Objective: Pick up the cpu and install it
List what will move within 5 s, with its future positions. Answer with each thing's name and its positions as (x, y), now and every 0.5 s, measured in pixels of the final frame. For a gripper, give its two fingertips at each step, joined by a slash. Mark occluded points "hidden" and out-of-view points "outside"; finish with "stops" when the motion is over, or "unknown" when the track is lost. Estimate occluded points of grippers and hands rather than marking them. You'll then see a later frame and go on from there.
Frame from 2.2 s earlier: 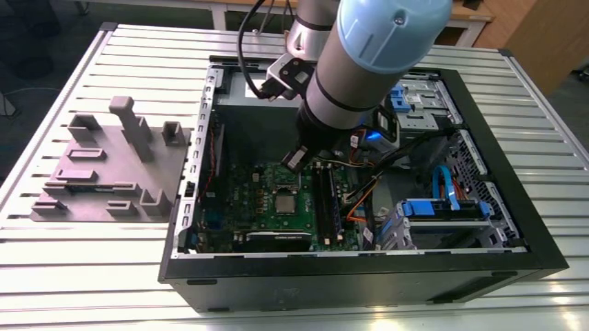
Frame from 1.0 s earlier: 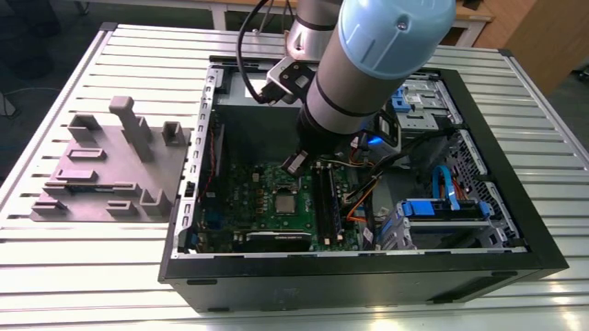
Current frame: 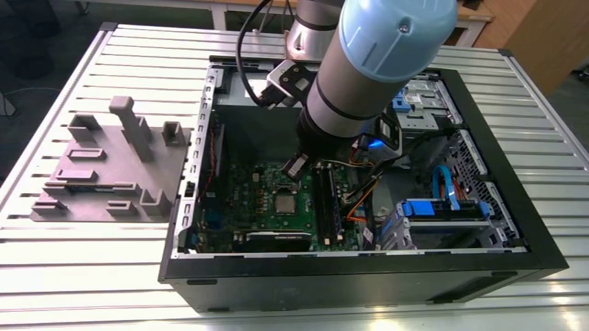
metal CPU socket retention plate: (285, 180) (285, 181) (285, 181) (285, 188) (285, 201) stops
gripper: (306, 170)/(306, 170) (306, 170)/(306, 170) (306, 171)/(306, 171) (306, 172)/(306, 172) (306, 173)/(306, 173) (306, 174)/(306, 174) (303, 174)/(303, 174) (294, 177)/(294, 177) (293, 182)/(293, 182) stops

